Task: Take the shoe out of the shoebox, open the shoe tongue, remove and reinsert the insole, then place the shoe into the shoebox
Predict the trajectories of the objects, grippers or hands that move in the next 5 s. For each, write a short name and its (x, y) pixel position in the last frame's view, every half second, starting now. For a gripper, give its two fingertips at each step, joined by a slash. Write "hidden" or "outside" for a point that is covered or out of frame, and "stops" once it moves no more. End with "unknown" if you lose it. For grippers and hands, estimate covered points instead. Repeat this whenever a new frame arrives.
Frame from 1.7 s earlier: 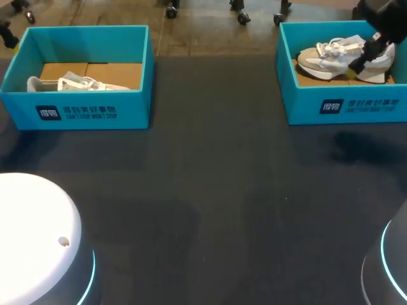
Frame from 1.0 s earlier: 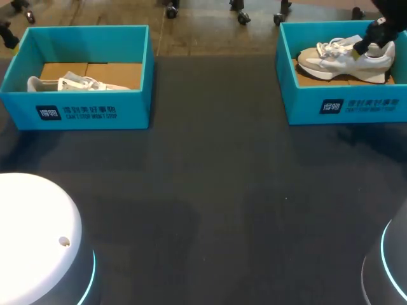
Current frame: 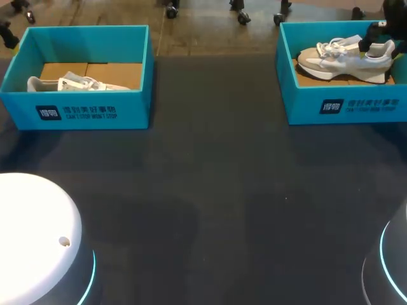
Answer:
white and beige sneaker: (347, 60) (347, 60) (347, 60) (347, 60) (347, 60) (347, 60) (347, 60) (347, 60) (347, 60) (347, 60) (351, 53)
robot's right gripper: (361, 57)/(390, 57) (361, 57)/(390, 57) (366, 52)/(395, 53) (368, 52)/(397, 53) (371, 54)/(399, 54) (370, 54)/(398, 55) (371, 53)/(399, 53) (374, 54)/(396, 54) (381, 55)/(396, 55) (383, 58)/(395, 57) (393, 51)/(397, 50)

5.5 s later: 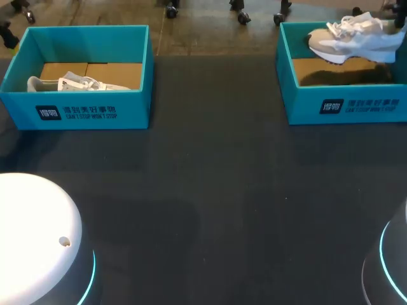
white and beige sneaker: (357, 39) (359, 29) (349, 30) (334, 41) (320, 57) (312, 68) (284, 88) (246, 123) (214, 161) (203, 178) (197, 189)
robot's right gripper: (402, 34)/(405, 33) outside (402, 20)/(406, 19) (387, 34)/(391, 34) (371, 47)/(375, 46) (372, 48)/(376, 47) (343, 74)/(347, 73) (307, 108)/(312, 107) (278, 142)/(282, 142) (267, 160)/(272, 159) (263, 160)/(267, 159)

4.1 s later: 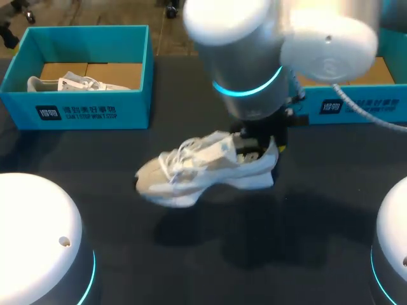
white and beige sneaker: (207, 169) (201, 180) (195, 191) (189, 203) (194, 204) stops
robot's right gripper: (274, 151)/(278, 150) (267, 159)/(272, 159) (257, 163)/(261, 162) (247, 179)/(250, 178) (249, 183)/(253, 182) (234, 182)/(257, 178) (231, 176)/(263, 159) (225, 189)/(247, 160) (232, 197)/(237, 163) (237, 192)/(237, 159) (271, 197)/(264, 164)

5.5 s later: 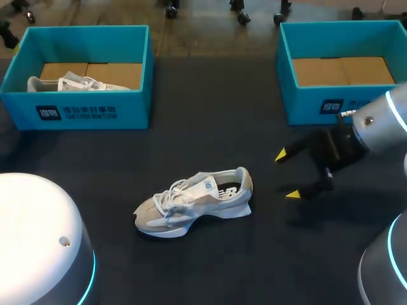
white and beige sneaker: (194, 203) (194, 203) (194, 203) (194, 203) (194, 203) (194, 203) (194, 203) (194, 202) (194, 200) (195, 198) (202, 196)
robot's right gripper: (288, 196)/(279, 164) (290, 201)/(281, 170) (288, 203)/(281, 173) (280, 201)/(275, 171) (268, 201)/(264, 171) (256, 202)/(252, 172) (250, 200)/(243, 172) (239, 207)/(232, 179) (233, 211)/(226, 183) (233, 207)/(229, 182) (241, 209)/(240, 183)

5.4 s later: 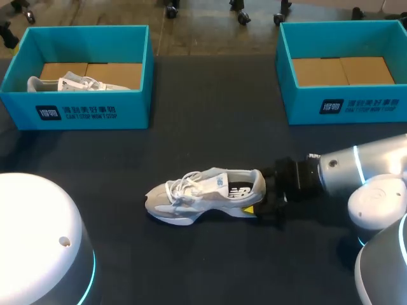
robot's left gripper: (14, 52)/outside (14, 52)/outside (13, 48)/outside (45, 57)/(7, 65) (45, 55)/(12, 69) (69, 54)/(47, 74) (86, 65)/(82, 87) (110, 96)/(124, 116) (136, 127)/(151, 150) (162, 147)/(177, 173) (181, 148)/(198, 172)

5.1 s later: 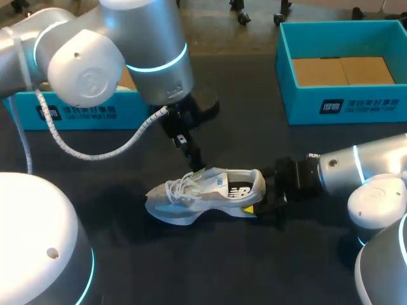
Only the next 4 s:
robot's left gripper: (182, 147)/(199, 172) (172, 140)/(196, 159) (164, 153)/(199, 162) (180, 166)/(215, 174) (197, 178)/(233, 183) (200, 178)/(235, 183) (196, 181)/(230, 186) (186, 183)/(220, 189) (184, 181)/(204, 183)

